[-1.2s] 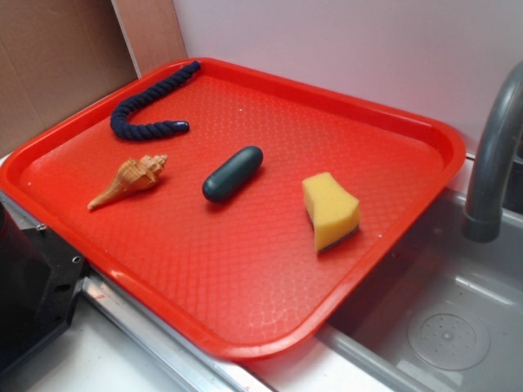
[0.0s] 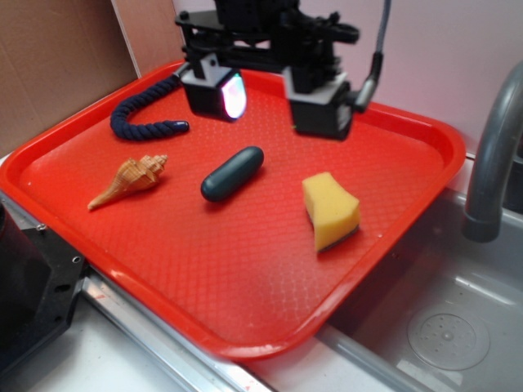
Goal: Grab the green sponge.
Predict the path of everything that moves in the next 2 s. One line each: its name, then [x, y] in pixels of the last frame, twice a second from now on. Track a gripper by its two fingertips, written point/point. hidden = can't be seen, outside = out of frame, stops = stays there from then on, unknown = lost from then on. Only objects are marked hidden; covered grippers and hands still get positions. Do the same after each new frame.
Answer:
yellow sponge with green backing: [330, 210] [330, 210] [332, 207] [325, 200] [288, 194]
black robot gripper: [230, 117]/[304, 131] [262, 174]/[331, 181] [282, 201]/[342, 210] [299, 203]/[349, 212] [265, 193]/[308, 207]

